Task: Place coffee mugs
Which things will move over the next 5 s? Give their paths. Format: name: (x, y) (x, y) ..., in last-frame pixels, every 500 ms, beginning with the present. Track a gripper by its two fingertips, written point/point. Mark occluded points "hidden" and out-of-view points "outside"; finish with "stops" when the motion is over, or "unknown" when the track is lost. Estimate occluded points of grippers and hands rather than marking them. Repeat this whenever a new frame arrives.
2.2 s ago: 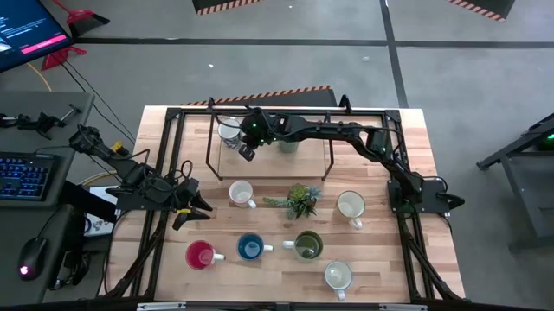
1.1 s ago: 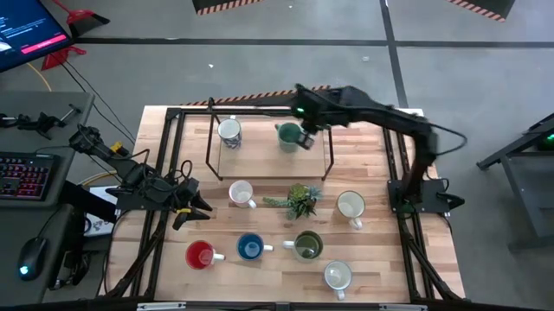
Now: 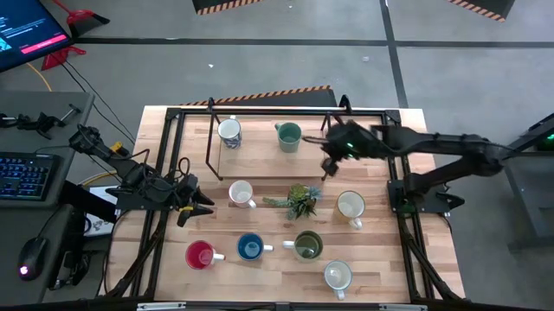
teal green mug: (288, 137) (288, 137) (288, 137) (288, 137) (287, 137) (285, 137) (280, 136) (275, 136) (267, 136) (262, 136) (259, 136)
robot's right gripper: (320, 147)/(321, 146) (304, 138)/(305, 137) (306, 136)/(307, 135) (308, 134)/(308, 133) (304, 132)/(304, 132) (297, 136)/(297, 136) (295, 134)/(295, 134) (288, 133)/(288, 133) (280, 139)/(280, 139) (280, 134)/(280, 134) (273, 133)/(273, 133)

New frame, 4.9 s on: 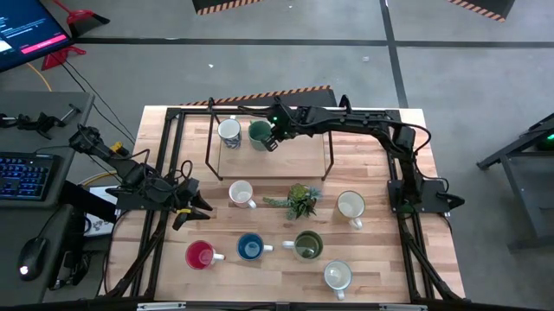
robot's right gripper: (273, 133)/(273, 133) (269, 132)/(269, 132) (274, 136)/(274, 136) (284, 133)/(284, 133) (326, 163)/(326, 163) (353, 152)/(353, 152) (353, 164)/(353, 164) (356, 174)/(356, 174) (357, 185)/(357, 185) (355, 171)/(355, 171) (355, 169)/(355, 169)

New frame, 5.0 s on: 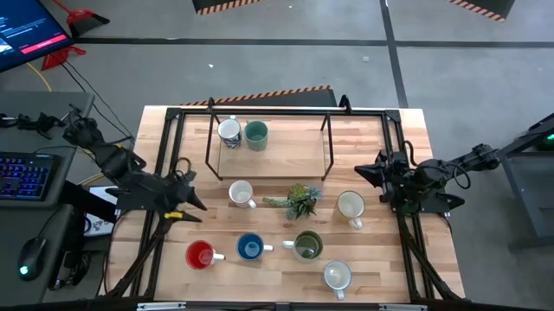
red and white mug: (202, 255) (202, 255) (202, 255) (202, 255) (202, 255) (205, 250) (222, 218) (240, 169) (237, 162) (231, 160) (232, 160)
robot's left gripper: (207, 210)/(203, 220) (211, 229)/(207, 240) (208, 236)/(205, 246) (206, 239)/(205, 249) (206, 244)/(205, 249) (205, 247)/(205, 247) (219, 202)/(219, 202) (234, 155)/(234, 155) (238, 148)/(238, 148) (234, 147)/(234, 147) (234, 150)/(234, 150)
robot's right gripper: (355, 169)/(355, 169) (351, 175)/(351, 175) (351, 182)/(351, 182) stops

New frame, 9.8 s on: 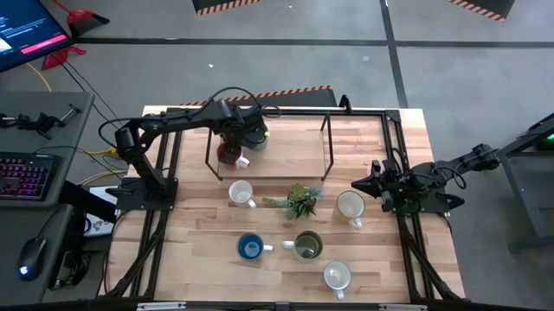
robot's left gripper: (238, 140)/(236, 148) (238, 137)/(236, 145) (231, 152)/(230, 160) (218, 186)/(217, 195) (188, 205)/(189, 213) (187, 225)/(188, 233) (186, 227)/(185, 236) (193, 226)/(191, 235) stops
robot's right gripper: (351, 185)/(351, 185) (351, 185)/(351, 185) (351, 186)/(351, 186) (350, 187)/(350, 187) (351, 180)/(351, 180) (327, 179)/(327, 179) (273, 189)/(273, 181) (251, 193)/(254, 183) (244, 189)/(248, 181) stops

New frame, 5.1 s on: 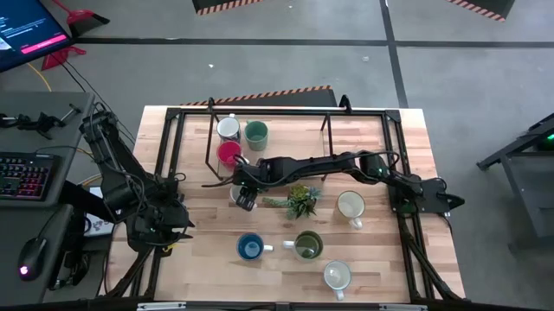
small white mug: (242, 195) (240, 199) (246, 188) (268, 162) (269, 163) (264, 164) stops
robot's right gripper: (243, 191)/(247, 184) (242, 190)/(242, 189) (234, 181)/(234, 181) (278, 146)/(278, 146) (275, 149)/(275, 149) (269, 153)/(269, 153) (270, 153)/(270, 153) (270, 152)/(270, 152) (271, 154)/(271, 154) (270, 154)/(270, 153) (266, 151)/(269, 148)

